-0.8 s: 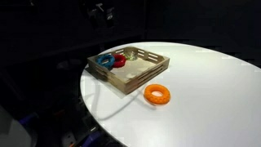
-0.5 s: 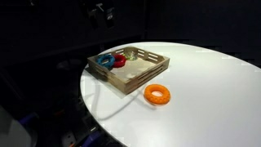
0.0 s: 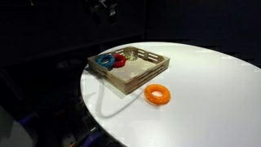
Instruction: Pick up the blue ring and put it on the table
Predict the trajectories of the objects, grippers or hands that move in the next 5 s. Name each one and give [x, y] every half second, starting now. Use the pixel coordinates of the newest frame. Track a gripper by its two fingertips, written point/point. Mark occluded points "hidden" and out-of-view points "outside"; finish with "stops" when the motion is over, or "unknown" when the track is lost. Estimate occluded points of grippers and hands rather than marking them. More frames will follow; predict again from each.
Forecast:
blue dotted ring: [106, 61] [106, 61] [106, 61] [106, 61] [106, 61] [106, 61] [106, 61] [106, 61] [107, 60] [109, 56] [115, 50]
gripper: [114, 25]/[101, 27] [114, 37]/[101, 34] [113, 50]/[101, 43] [114, 52]/[102, 46] [115, 55]/[103, 49] [116, 59]/[105, 52] [117, 63]/[105, 56] [117, 68]/[106, 61] [114, 68]/[110, 65] [116, 62]/[112, 60] [122, 55]/[118, 53]

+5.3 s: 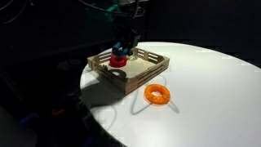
blue dotted ring: [122, 49] [133, 57] [144, 68] [151, 82] [154, 91] [159, 91] [158, 96] stops
gripper: [130, 56]/[125, 53] [143, 63]/[137, 60] [155, 77]/[149, 73] [164, 97]/[157, 91] [165, 107]/[159, 100] [172, 104]/[165, 98] [171, 103]/[159, 92] [168, 84]/[153, 73] [159, 57]/[144, 49] [152, 36]/[135, 31] [149, 26]/[132, 23]

